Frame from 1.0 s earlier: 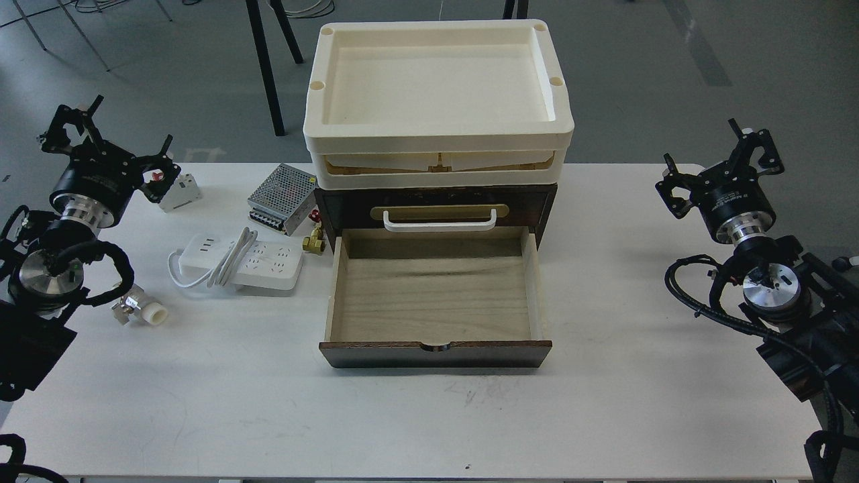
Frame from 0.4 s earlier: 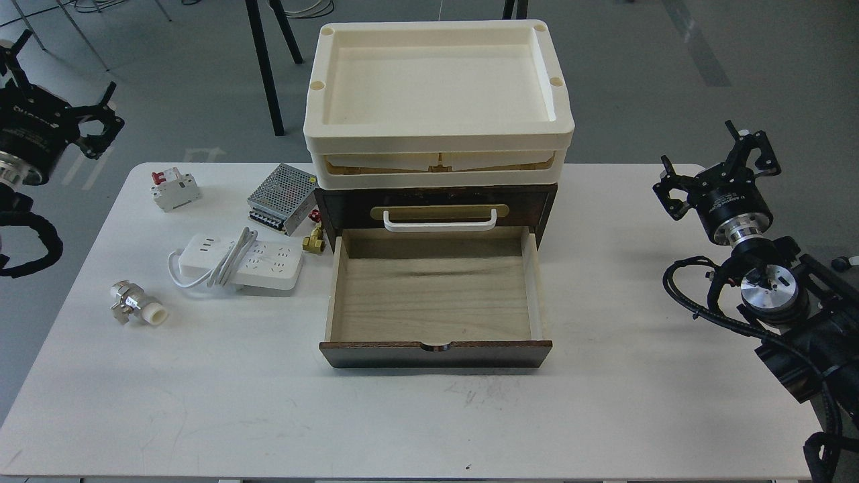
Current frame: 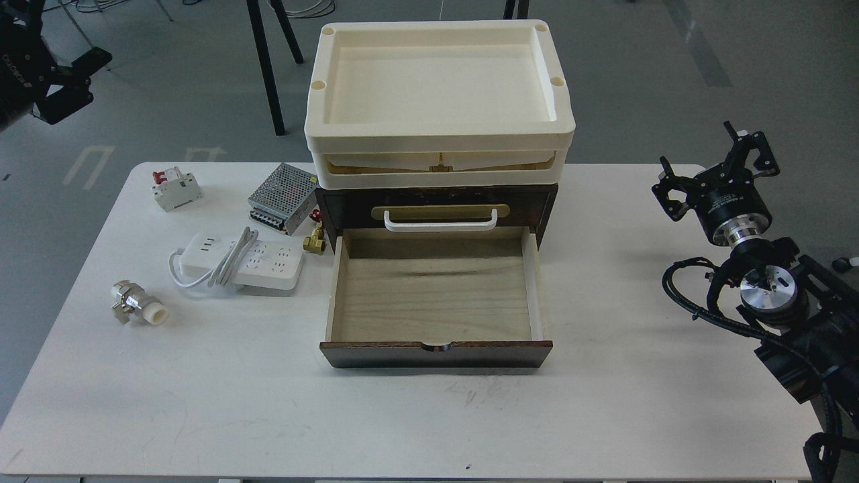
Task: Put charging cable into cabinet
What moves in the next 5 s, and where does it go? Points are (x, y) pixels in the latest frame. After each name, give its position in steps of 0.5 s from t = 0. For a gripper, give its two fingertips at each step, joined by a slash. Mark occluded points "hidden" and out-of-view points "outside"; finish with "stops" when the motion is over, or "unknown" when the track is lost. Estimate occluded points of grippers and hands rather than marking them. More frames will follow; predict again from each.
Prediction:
white power strip with cable: (238, 262) (238, 262) (238, 262) (238, 262) (240, 259) (183, 158) (227, 15) (526, 195) (494, 317) (467, 298) (448, 285)
robot's left gripper: (95, 5)/(121, 73) (224, 179)/(180, 178) (265, 252)/(227, 240) (246, 253)/(239, 251) (242, 249)/(241, 249) (154, 129)/(153, 128) outside (526, 189)/(525, 187) (484, 302)/(483, 301) (451, 279)/(448, 278) (431, 266)/(415, 260)

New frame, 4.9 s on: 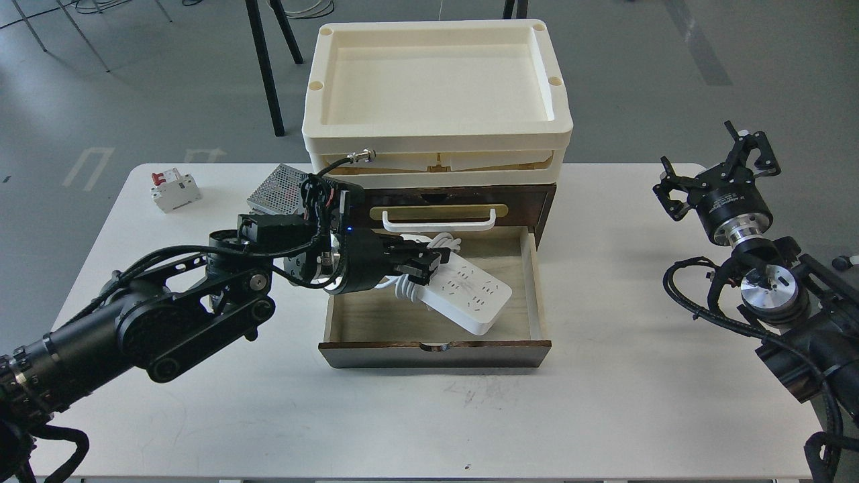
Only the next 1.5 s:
white power strip with cable: (450, 283) (443, 290) (436, 298) (432, 302)
robot's left gripper: (439, 263)/(434, 261) (435, 265)/(407, 256) (433, 41)/(422, 93) outside

